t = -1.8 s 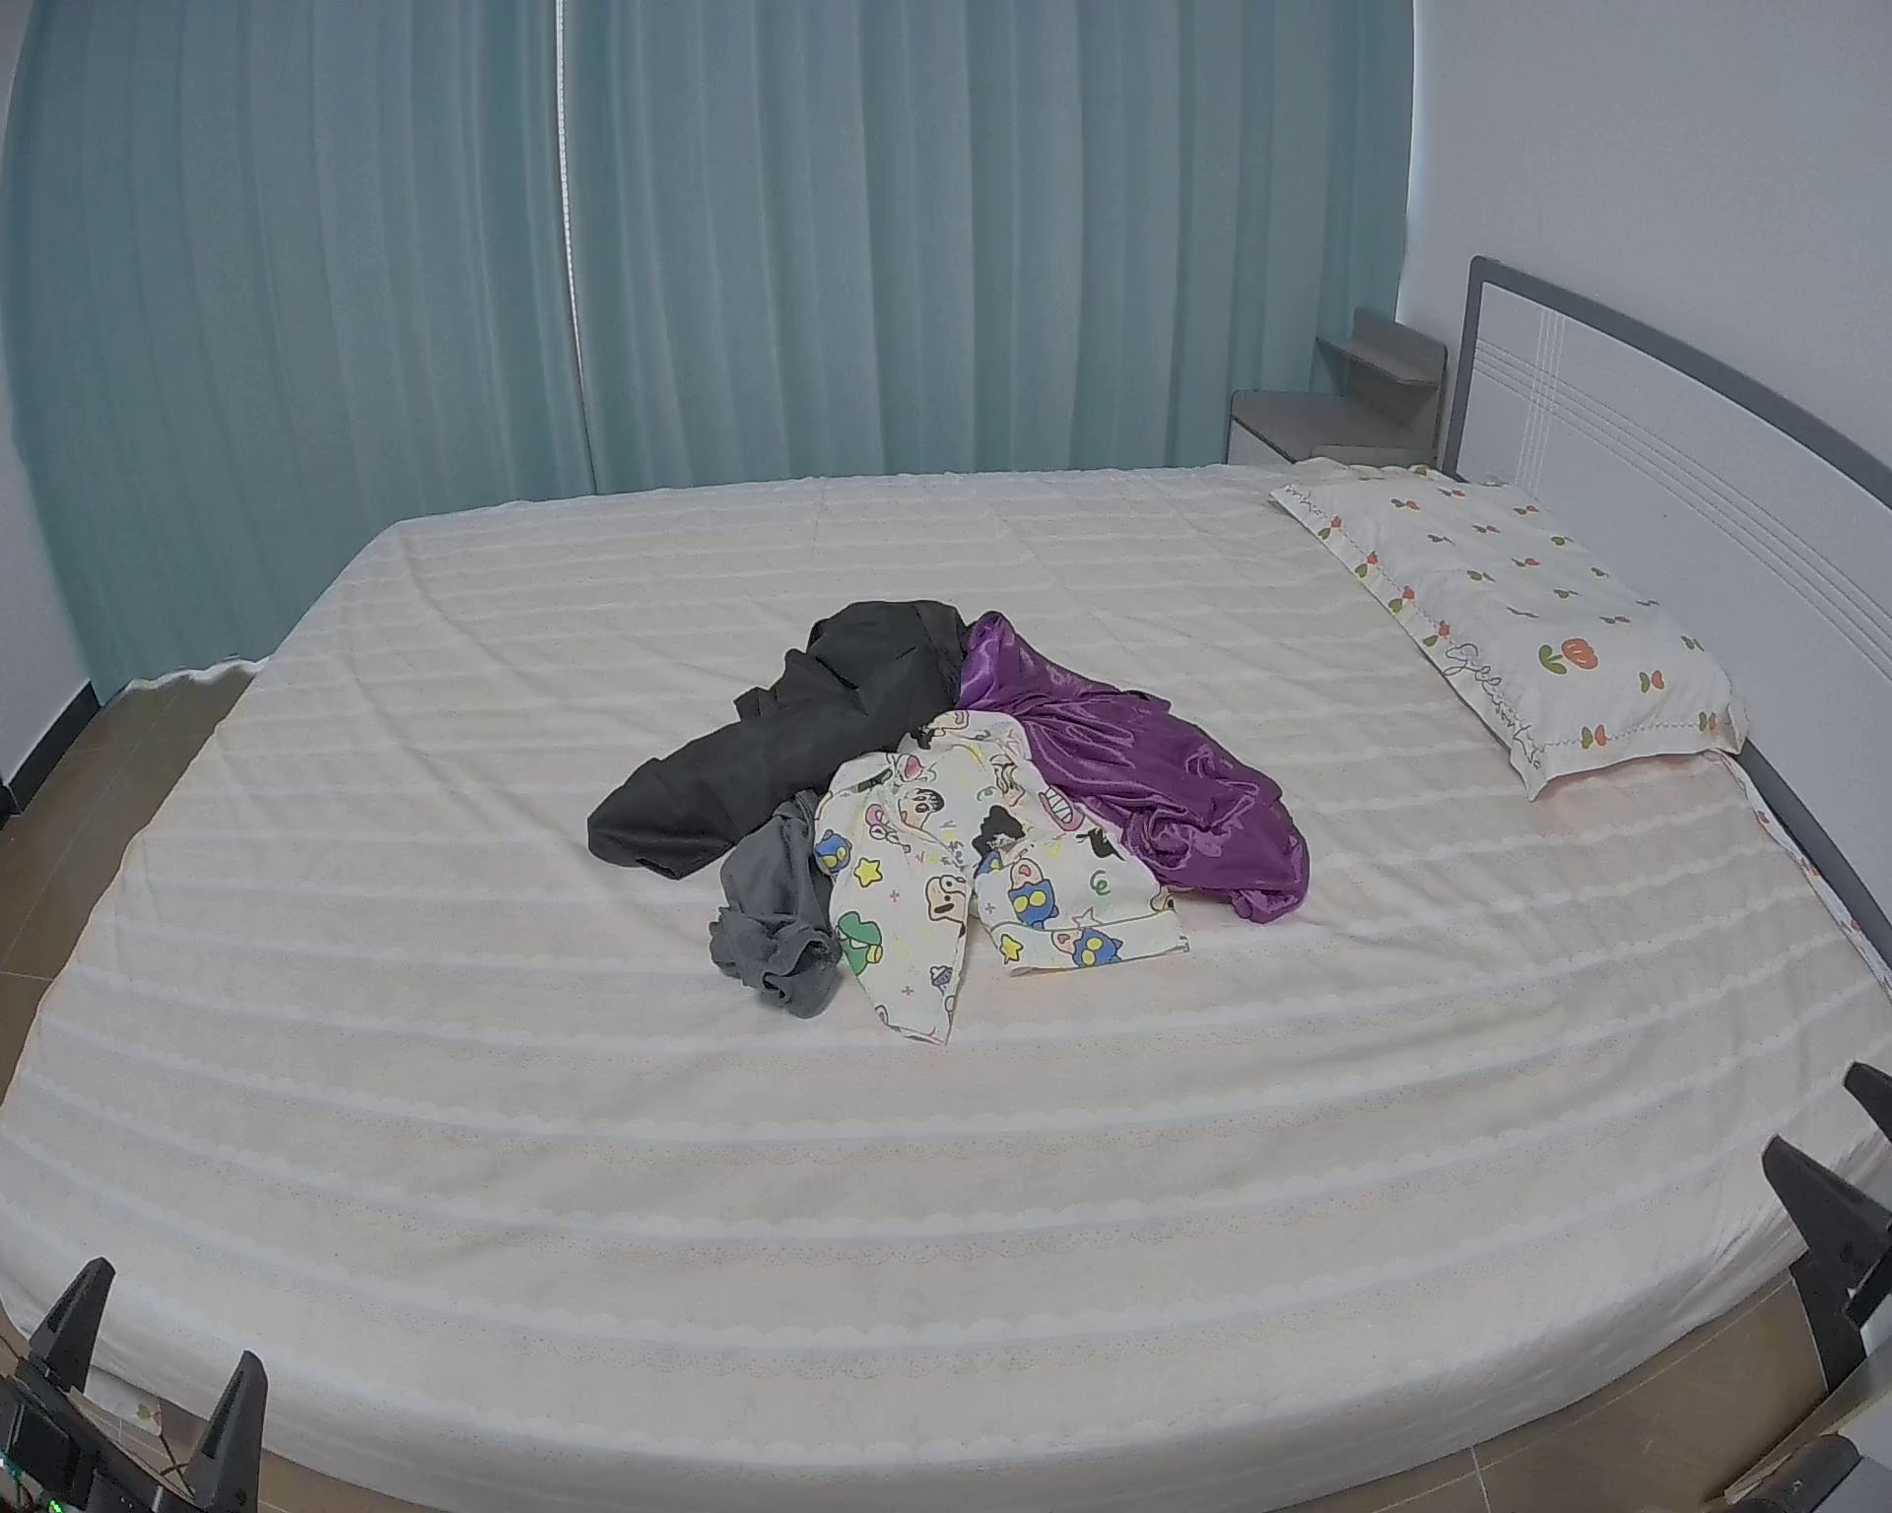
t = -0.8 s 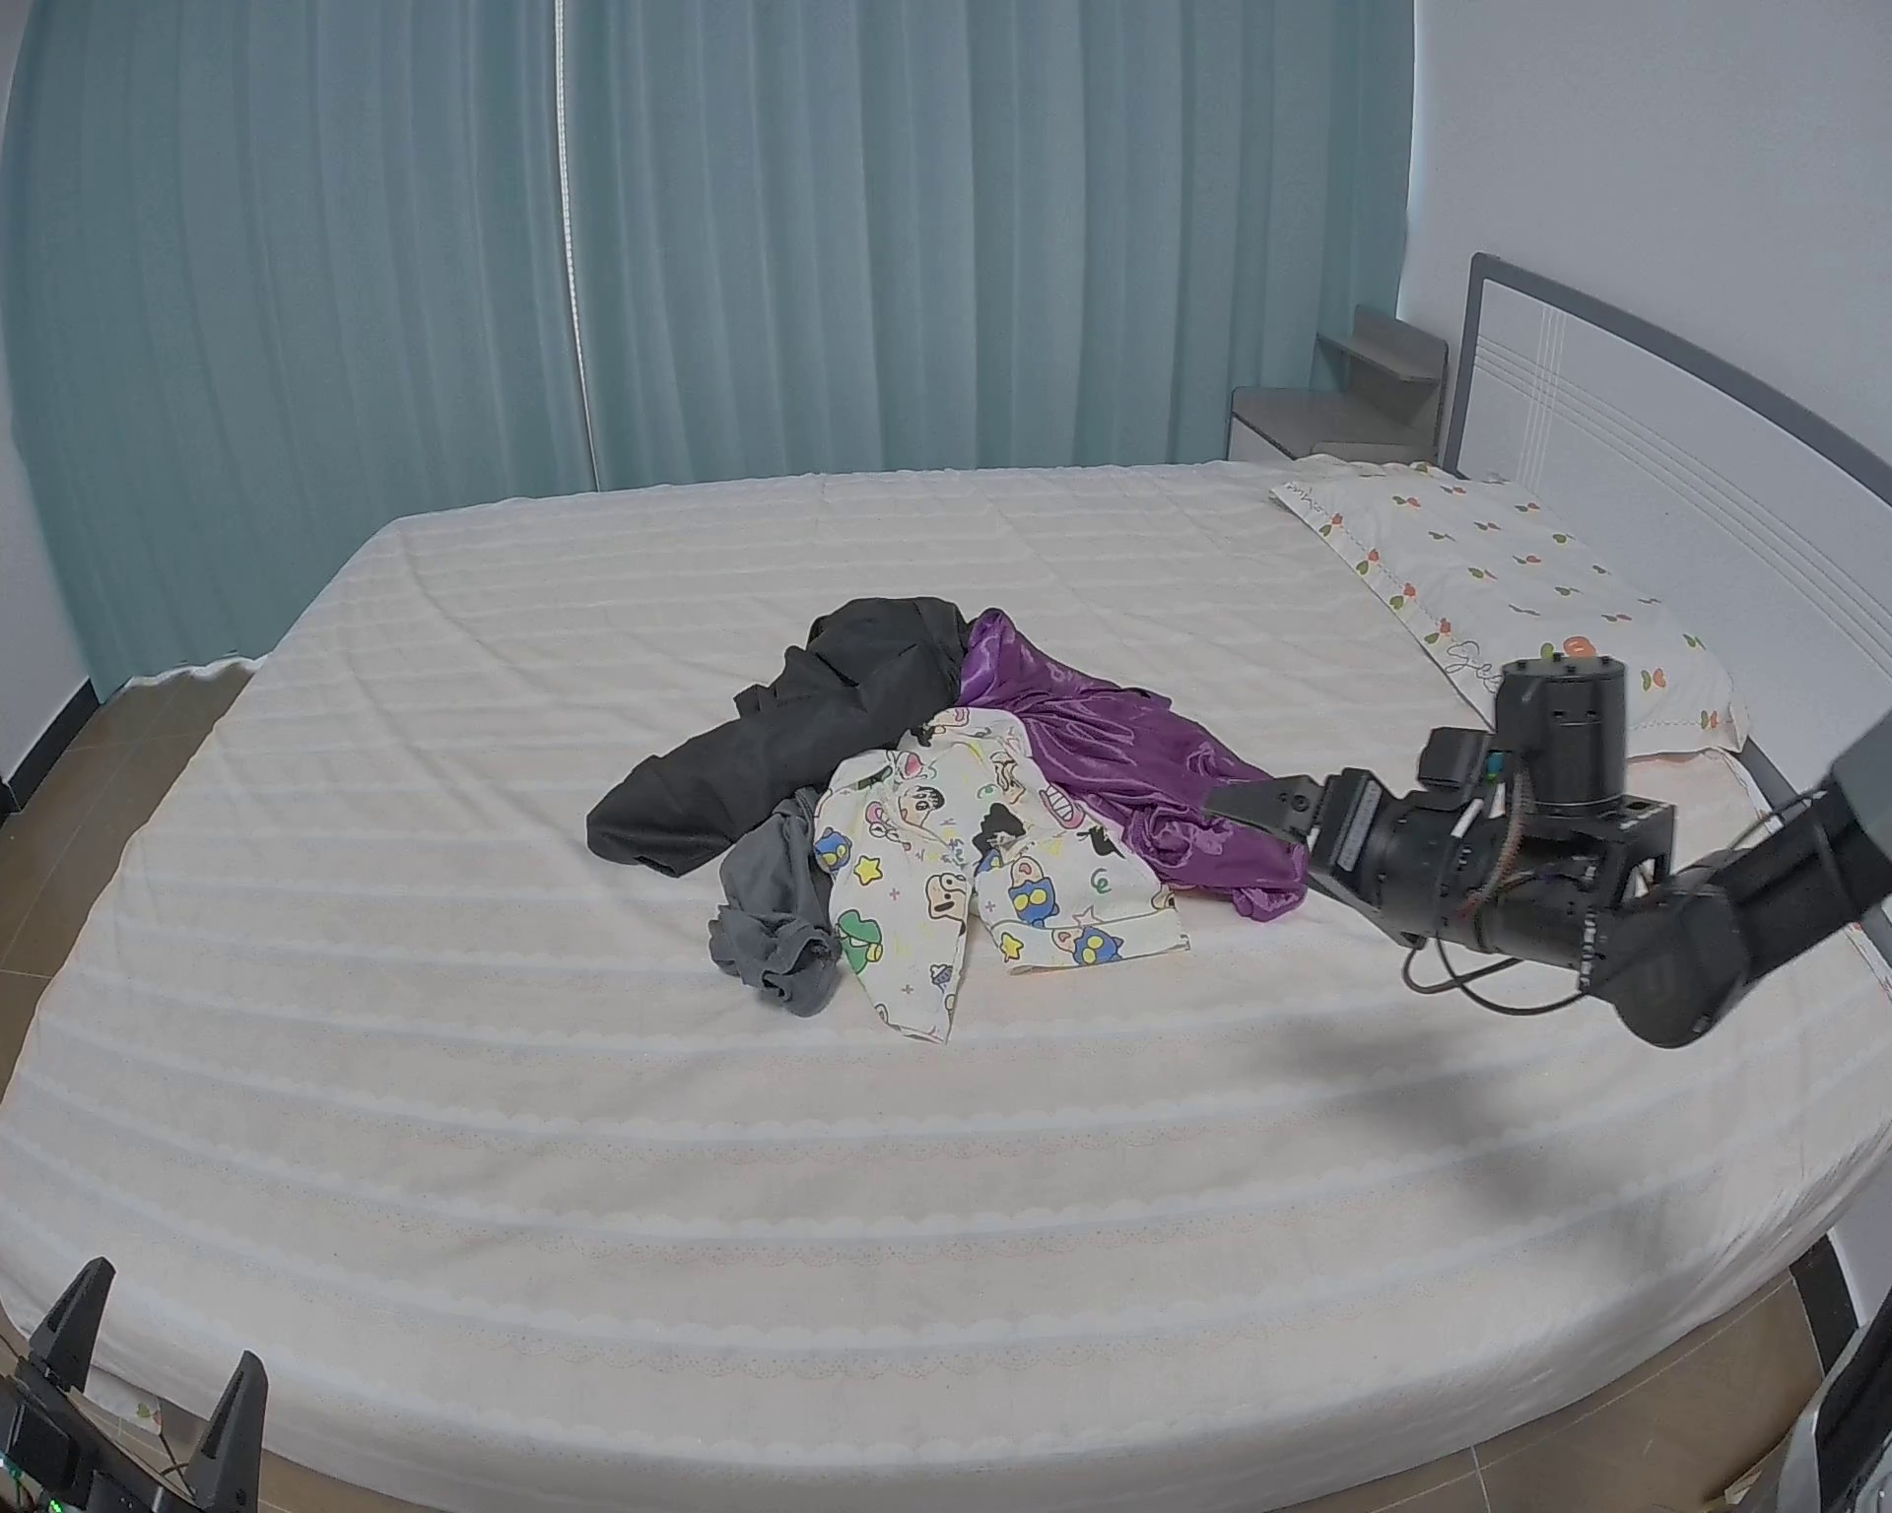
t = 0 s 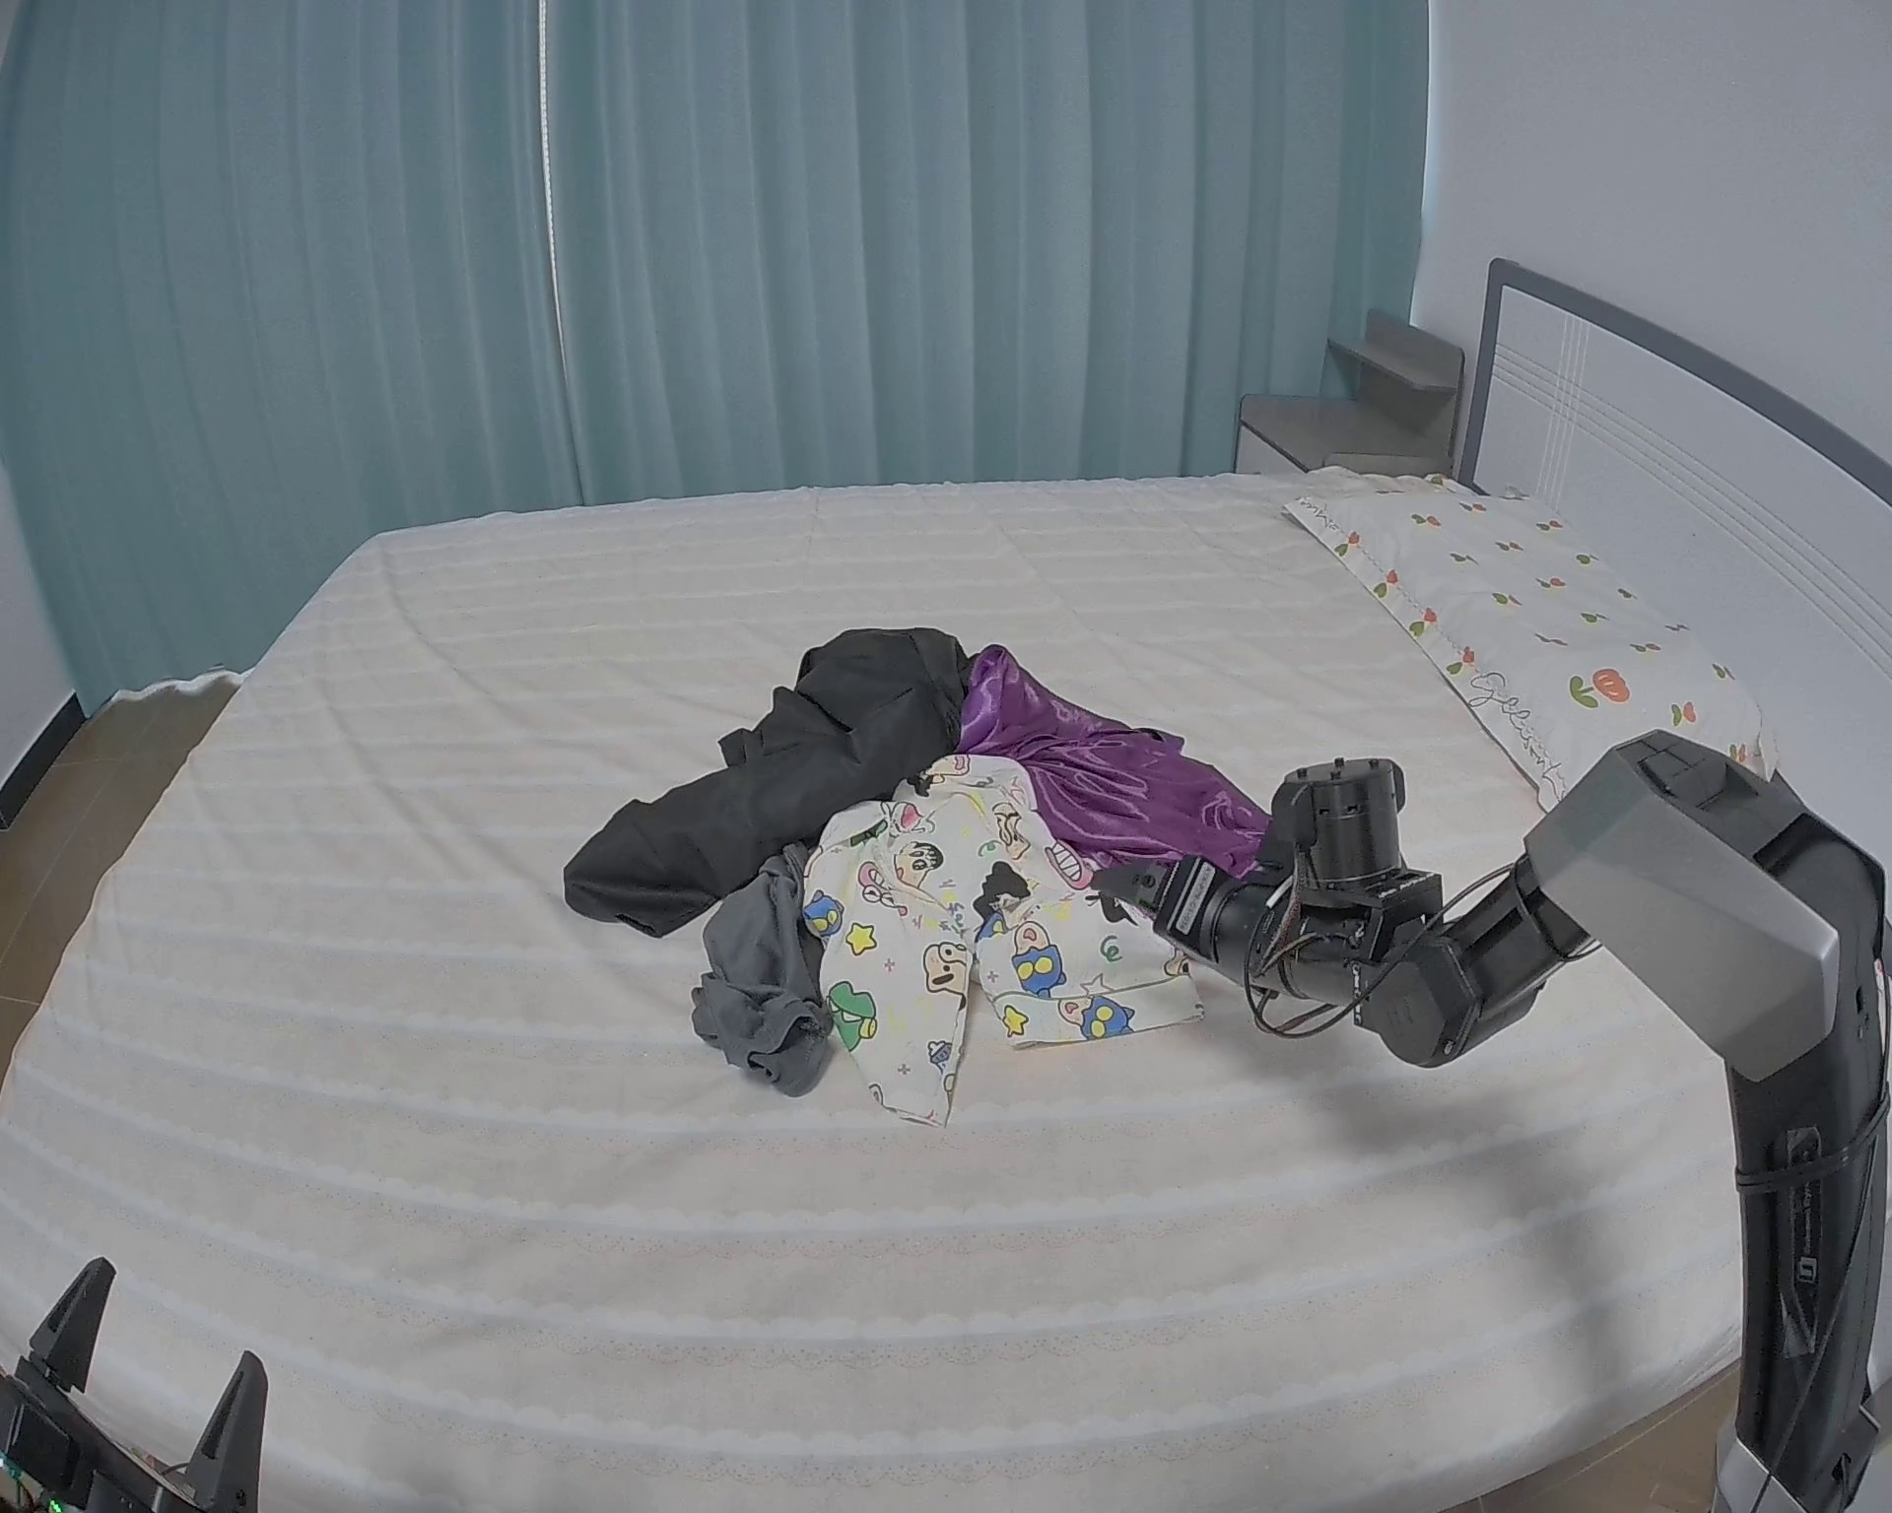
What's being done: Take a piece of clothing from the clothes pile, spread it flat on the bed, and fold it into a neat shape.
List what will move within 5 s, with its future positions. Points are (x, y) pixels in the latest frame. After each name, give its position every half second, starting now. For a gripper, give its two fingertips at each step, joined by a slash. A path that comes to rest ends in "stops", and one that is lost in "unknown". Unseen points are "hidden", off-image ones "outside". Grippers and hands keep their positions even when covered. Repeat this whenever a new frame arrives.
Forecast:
white cartoon-print shirt: (973, 928) (973, 928) (973, 928) (976, 930) (987, 937) (996, 955) (1017, 943) (1053, 913) (1067, 904) (1094, 907) (1103, 912)
robot's left gripper: (110, 1266)/(249, 1354) (110, 1267)/(249, 1354) (111, 1267)/(249, 1354) (111, 1267)/(249, 1354) (111, 1267)/(249, 1354) (98, 1259)/(232, 1339) (65, 1074)/(172, 1203) (452, 1027)/(594, 1162) (768, 1051)/(923, 1146) (887, 1037)/(1045, 1074) (836, 989)/(979, 998)
robot's right gripper: (1099, 894)/(1194, 949) (1097, 960)/(1200, 992) (1085, 975)/(1183, 993) (1134, 988)/(1141, 989) (1178, 1062)/(1184, 1063) (1212, 1075)/(1218, 1074) (1202, 940)/(1207, 939) (1197, 669)/(1201, 670) (1193, 522)/(1197, 526) (1193, 452)/(1197, 457) (1201, 450)/(1204, 455)

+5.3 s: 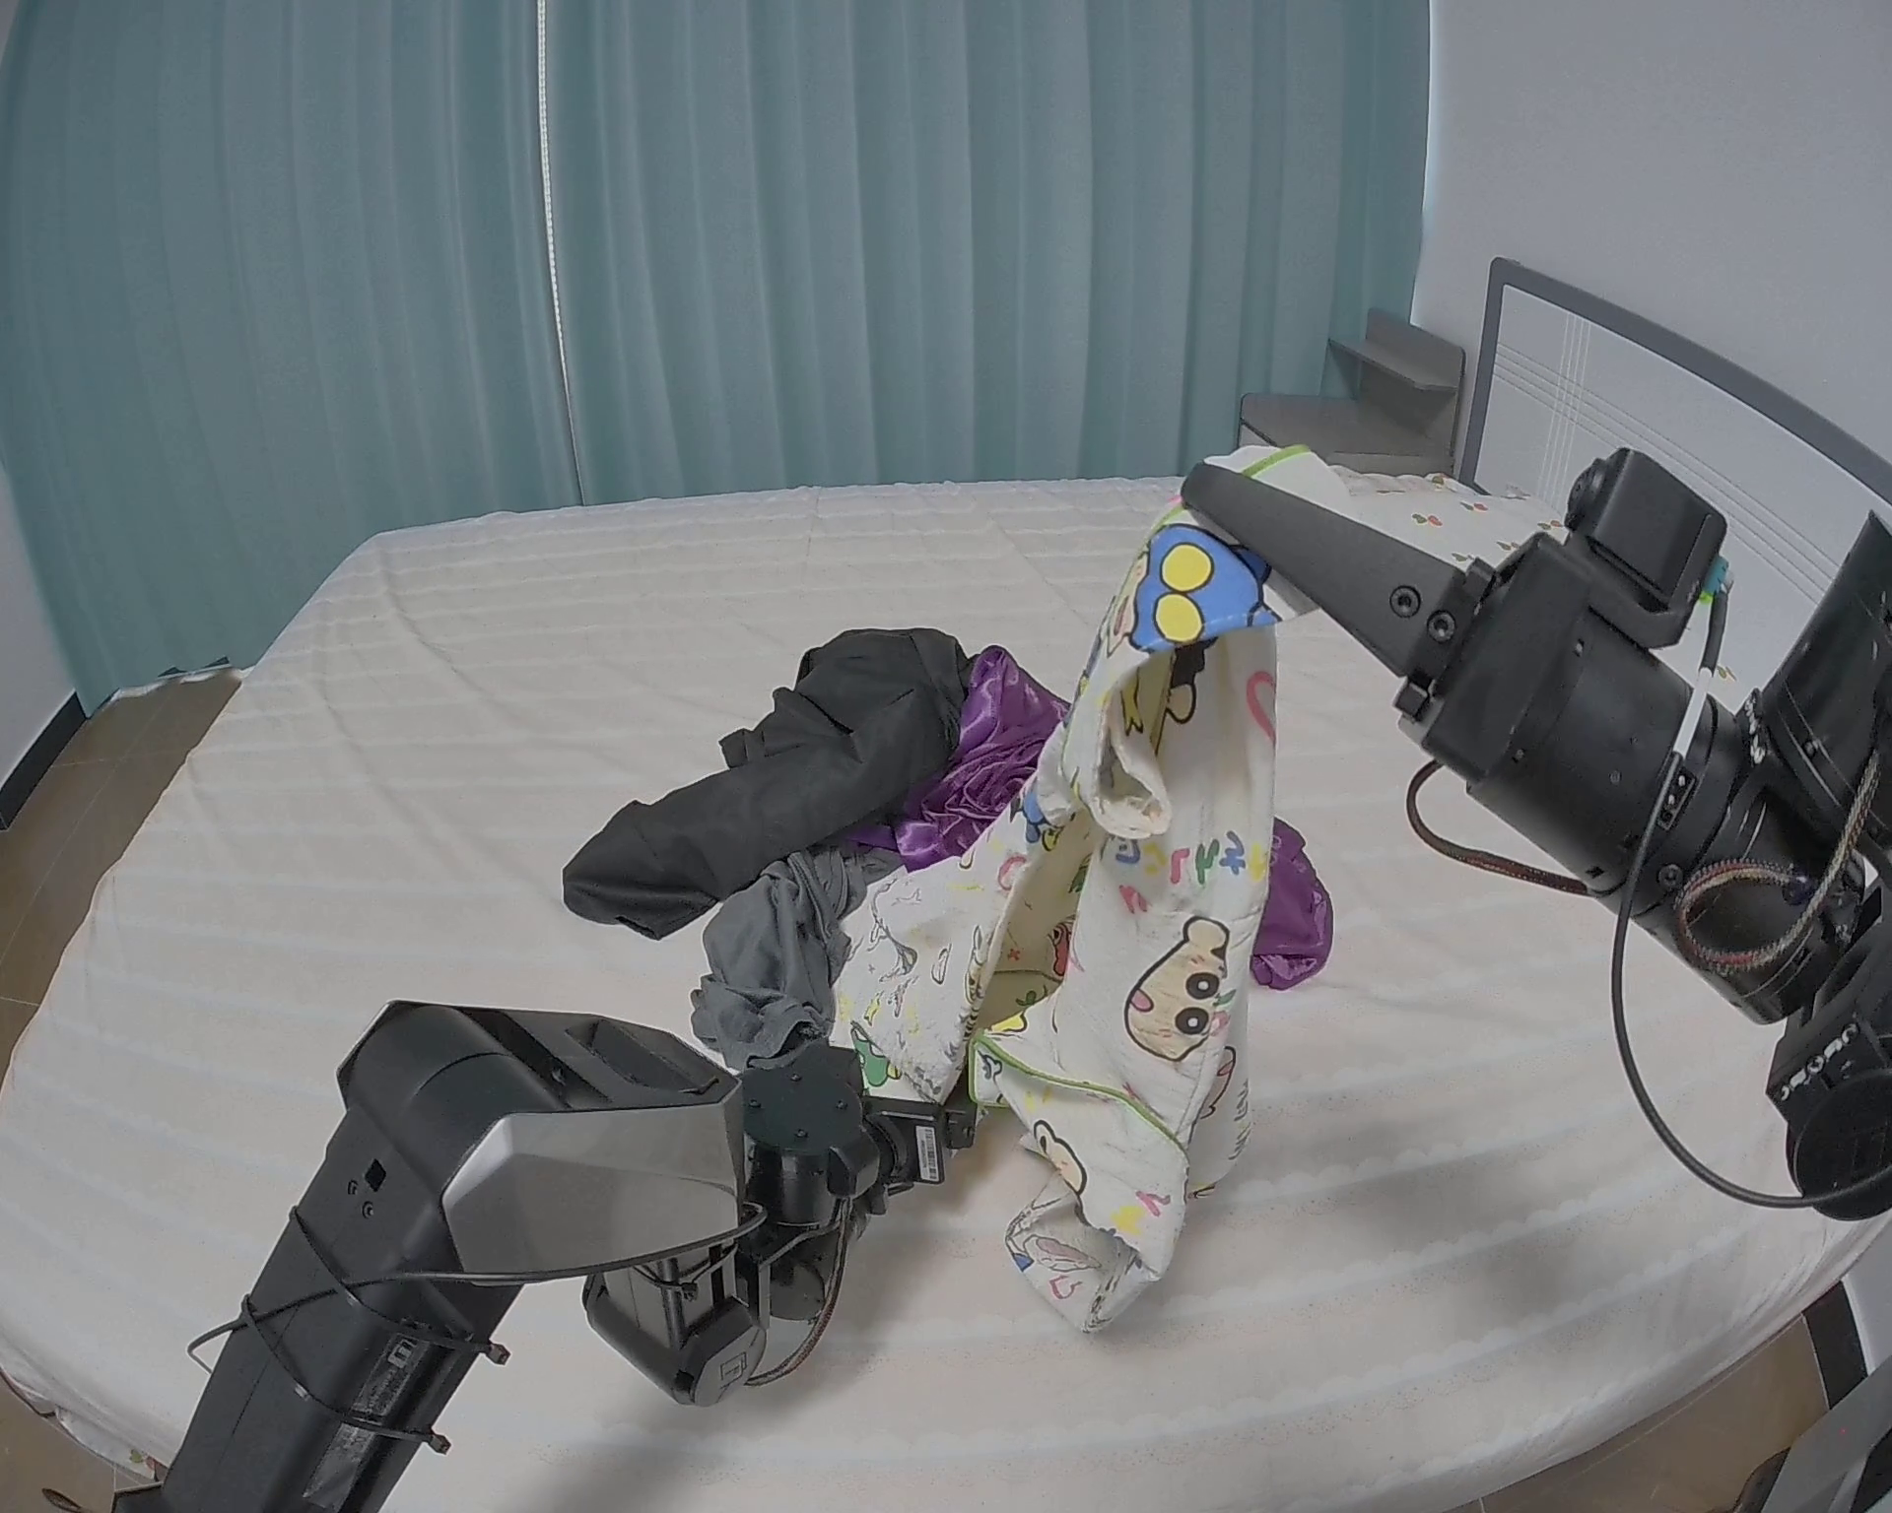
white cartoon-print shirt: (1106, 916) (1116, 937) (1135, 975) (1142, 963) (1129, 845) (1100, 901) (1098, 908) (1094, 916) (1078, 917) (1069, 925) (1061, 946)
robot's left gripper: (823, 1048)/(961, 1061) (885, 1058)/(890, 1058) (798, 1036)/(804, 1036) (674, 889)/(681, 888) (556, 671)/(563, 670) (556, 758)/(563, 757) (611, 843)/(616, 841) (583, 837)/(589, 836) (542, 806)/(548, 804) (498, 779)/(502, 777) (493, 777)/(497, 775)
robot's right gripper: (1200, 487)/(1203, 491) (1225, 500)/(1228, 504) (1340, 589)/(1344, 592) (1434, 562)/(1438, 566) (1485, 327)/(1488, 333) (1477, 429)/(1481, 434) (1437, 487)/(1442, 491) (1413, 483)/(1417, 488) (1401, 492)/(1405, 497) (1357, 499)/(1361, 503) (1330, 504)/(1334, 508)

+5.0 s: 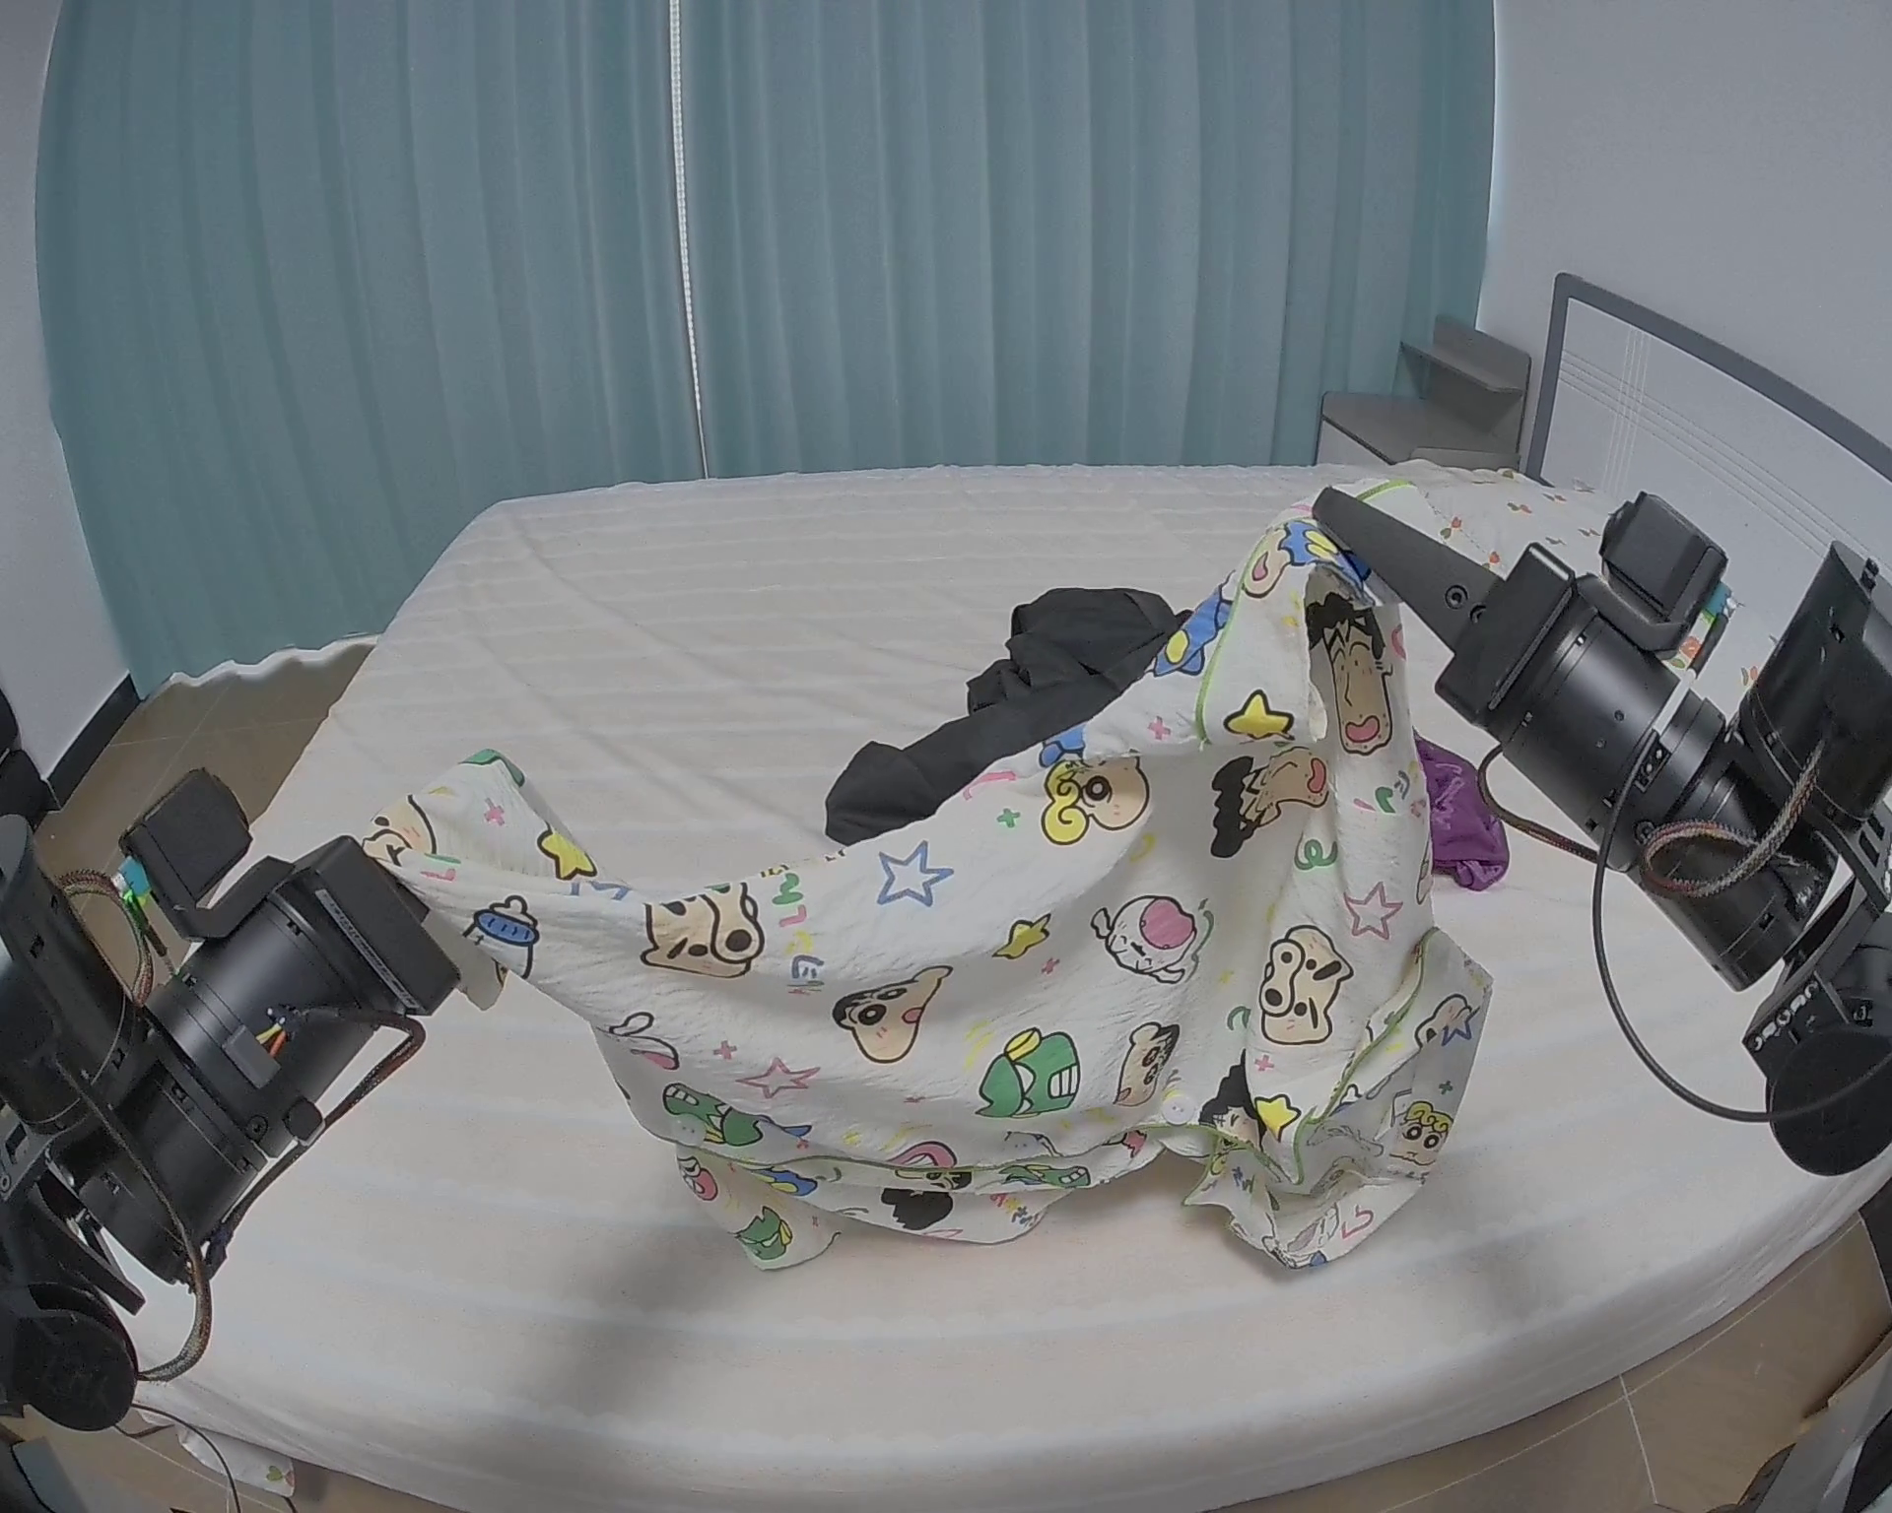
white cartoon-print shirt: (1061, 946) (1053, 952) (1049, 952) (1061, 955) (1053, 895) (1079, 910) (1095, 945) (1104, 982) (1083, 1030) (1044, 1076) (1007, 1105)
robot's left gripper: (493, 777)/(497, 775) (483, 771)/(487, 769) (478, 768)/(482, 766) (482, 800)/(486, 798) (387, 744)/(391, 742) (256, 747)/(259, 747) (183, 779)/(186, 780) (257, 864)/(261, 866) (420, 878)/(425, 878) (558, 819)/(564, 818) (643, 793)/(649, 792)
robot's right gripper: (1330, 504)/(1334, 508) (1317, 502)/(1322, 506) (1324, 492)/(1329, 497) (1386, 467)/(1390, 472) (1532, 403)/(1533, 409) (1816, 278)/(1810, 285) outside (1798, 355)/(1794, 360) (1590, 466)/(1592, 470) (1445, 501)/(1450, 504) (1312, 585)/(1317, 587)

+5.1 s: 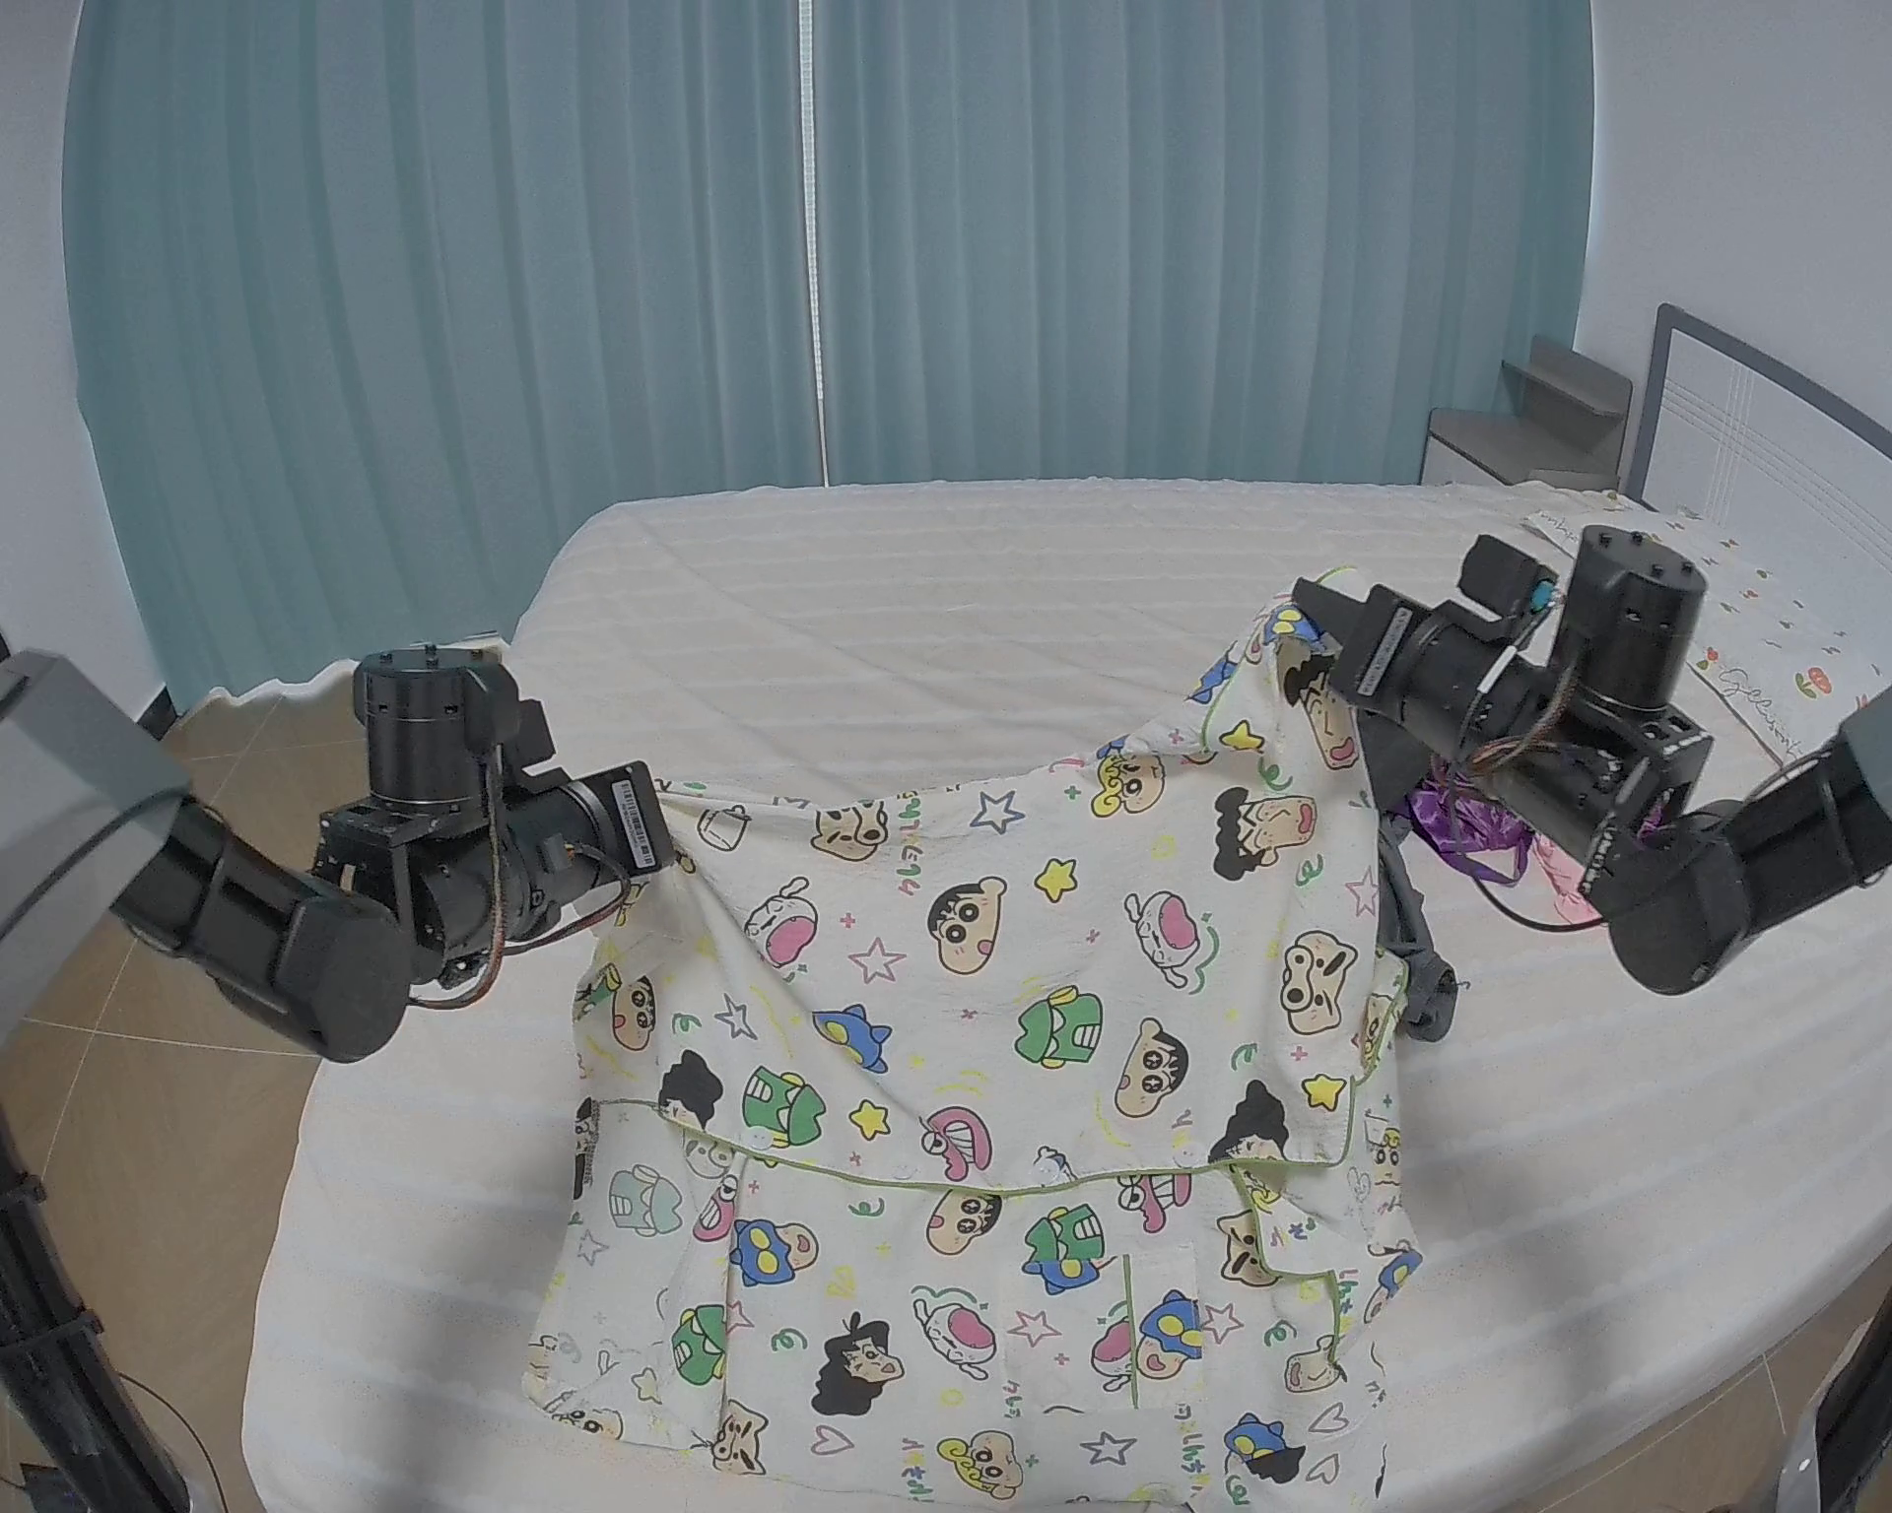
white cartoon-print shirt: (999, 1111) (977, 1130) (958, 1161) (958, 1164) (958, 1164) (958, 1164) (958, 1164) (958, 1164) (960, 1164) (973, 1164) (997, 1166)
robot's left gripper: (653, 807)/(659, 805) (657, 833)/(662, 832) (585, 870)/(688, 836) (522, 910)/(615, 868) (520, 922)/(609, 864) (520, 944)/(607, 874) (518, 1022)/(577, 916) (518, 1046)/(571, 937) (518, 1052)/(572, 944) (516, 1060)/(569, 953) (529, 1091)/(587, 987)
robot's right gripper: (1290, 598)/(1296, 600) (1236, 683)/(1242, 685) (1159, 718)/(1253, 763) (1217, 739)/(1282, 827) (1255, 730)/(1318, 823) (1264, 902)/(1350, 965) (1266, 1092)/(1357, 1103) (1233, 1124)/(1326, 1128) (1288, 1127)/(1291, 1127) (1369, 1113)/(1372, 1114) (1493, 1117)/(1497, 1118)

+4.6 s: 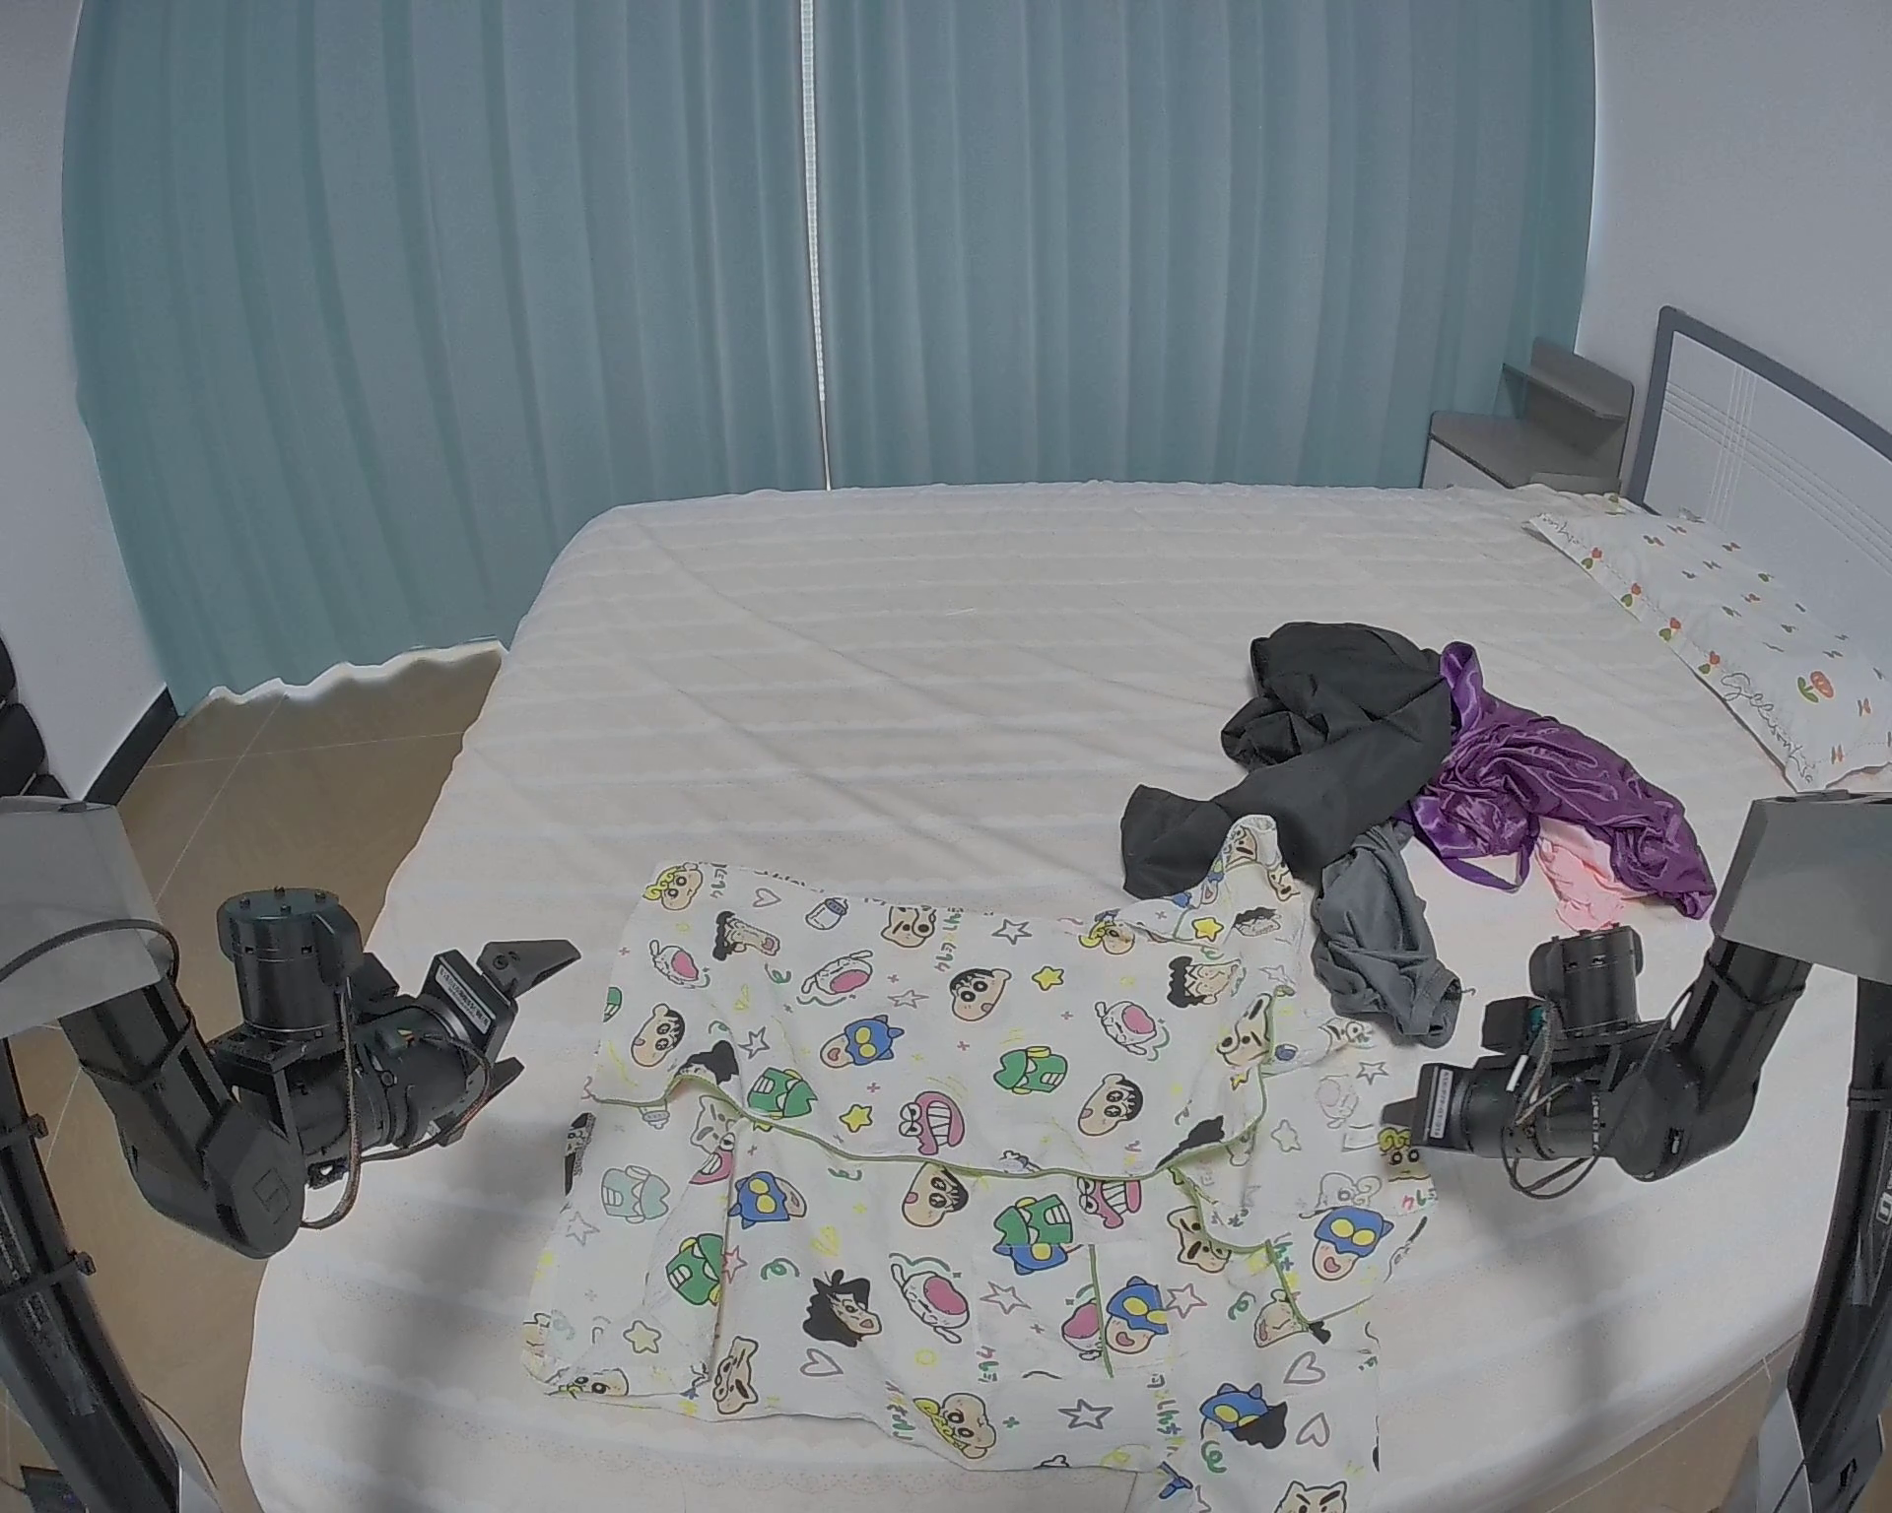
robot's left gripper: (515, 1064)/(568, 957) (531, 1095)/(589, 991) (545, 1158)/(621, 1073) (611, 1288)/(710, 1225) (646, 1329)/(758, 1278) (669, 1311)/(786, 1258) (688, 1273)/(693, 1271) (619, 1140)/(623, 1138) (583, 1115)/(587, 1112) (538, 1136)/(617, 1088) (522, 1157)/(601, 1086)
robot's right gripper: (1399, 1113)/(1403, 1113) (1503, 1120)/(1507, 1121) (1482, 1111)/(1555, 1126) (1471, 1108)/(1559, 1131) (1459, 1101)/(1540, 1137) (1451, 1119)/(1530, 1161) (1448, 1118)/(1527, 1159) (1441, 1109)/(1521, 1148) (1435, 1109)/(1515, 1147) (1435, 1108)/(1516, 1146) (1415, 1049)/(1490, 1101)

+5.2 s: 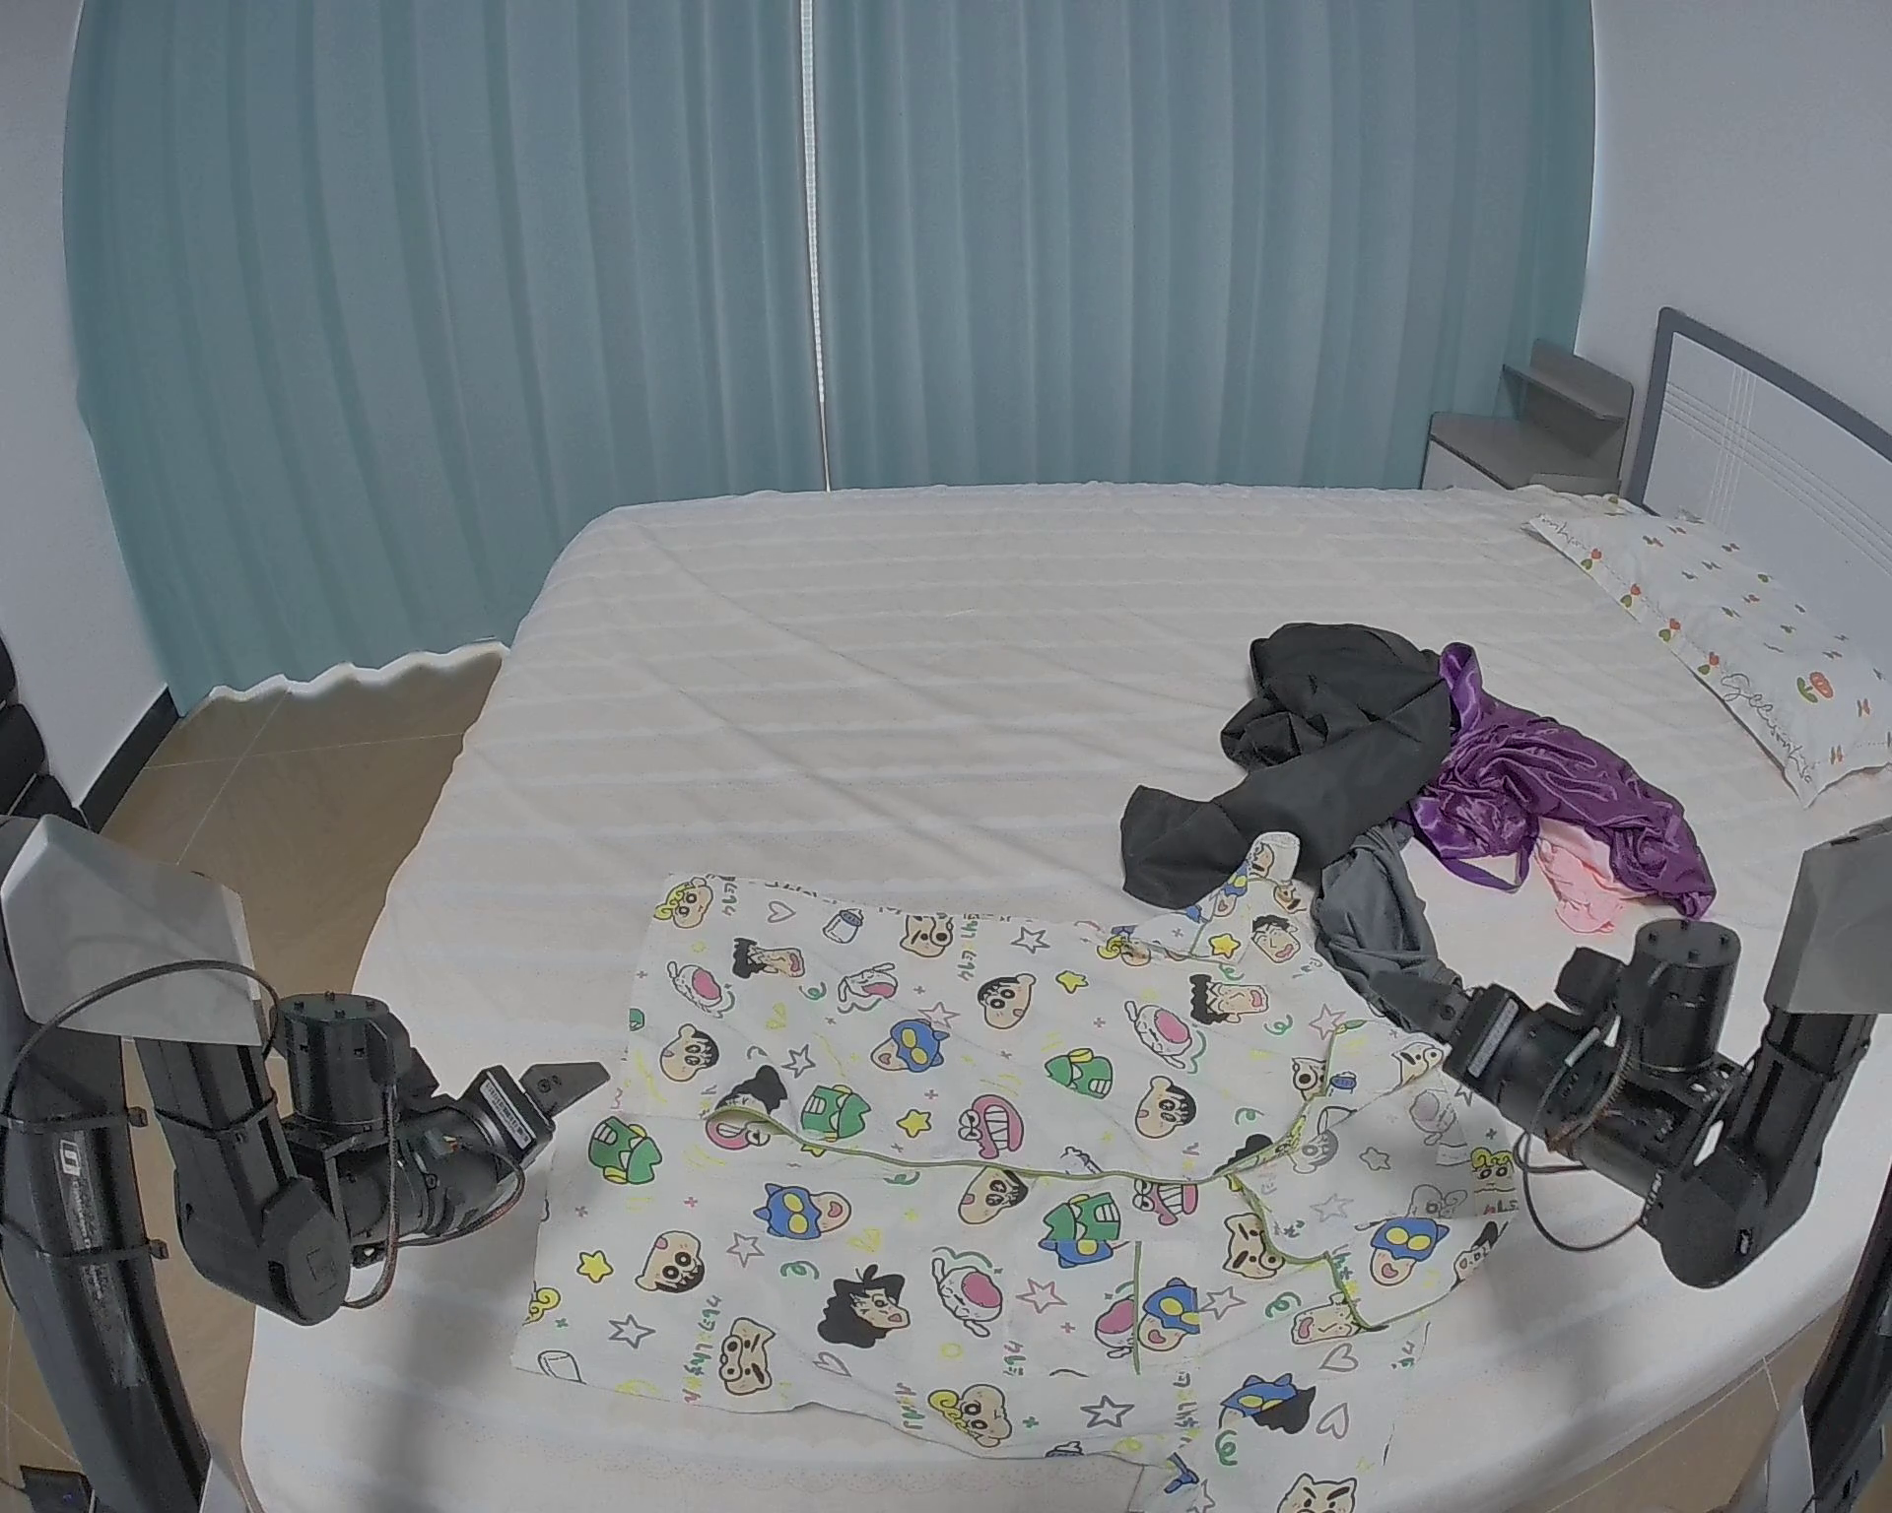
robot's left gripper: (526, 1152)/(596, 1072) (533, 1154)/(591, 1065) (534, 1164)/(591, 1075) (534, 1168)/(591, 1079) (534, 1169)/(591, 1080) (534, 1171)/(592, 1081) (534, 1171)/(591, 1082) (534, 1174)/(591, 1085) (534, 1176)/(591, 1087) (536, 1183)/(590, 1097) (534, 1218)/(586, 1132)
robot's right gripper: (1368, 962)/(1443, 1020) (1205, 875)/(1287, 948) (1136, 896)/(1222, 965) (1152, 851)/(1230, 922) (1132, 723)/(1201, 804) (1178, 801)/(1257, 876) (1153, 835)/(1237, 900) (1071, 819)/(1155, 884) (1136, 715)/(1217, 790) (1190, 817)/(1282, 890) (1248, 1017)/(1358, 1069)

